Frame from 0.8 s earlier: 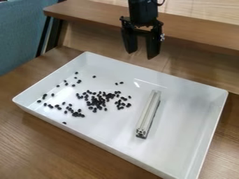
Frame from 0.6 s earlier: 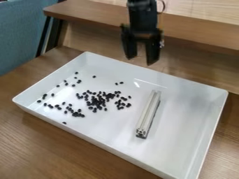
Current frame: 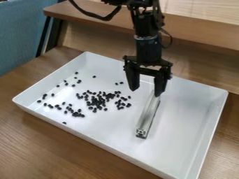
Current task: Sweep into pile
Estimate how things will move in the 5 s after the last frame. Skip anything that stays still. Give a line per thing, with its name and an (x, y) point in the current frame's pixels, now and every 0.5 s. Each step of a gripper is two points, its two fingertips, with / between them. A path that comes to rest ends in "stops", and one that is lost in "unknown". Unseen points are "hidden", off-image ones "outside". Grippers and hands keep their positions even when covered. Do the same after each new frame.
silver aluminum bar: (149, 114) (149, 114) (149, 114) (149, 114) (146, 113) (140, 111) (123, 105) (106, 105) (98, 100) (91, 96) (77, 94)
black beans: (90, 100) (90, 100) (90, 100) (90, 100) (90, 100) (90, 100) (88, 99) (82, 98) (77, 96) (73, 95) (66, 95)
black robot gripper: (134, 90)/(158, 96) (137, 99)/(162, 105) (135, 112)/(161, 118) (136, 122)/(158, 127) (136, 122)/(153, 127) (131, 120)/(144, 124) (113, 113)/(125, 117) (95, 113)/(108, 118) (87, 105)/(98, 111) (80, 100)/(91, 106) (66, 98)/(77, 104)

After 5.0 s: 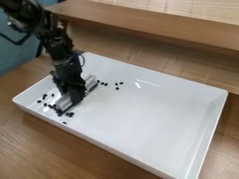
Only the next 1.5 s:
silver aluminum bar: (77, 94) (69, 94) stops
black robot gripper: (66, 98)/(77, 104) (58, 98)/(70, 105) (55, 98)/(73, 104) (56, 95)/(75, 100)

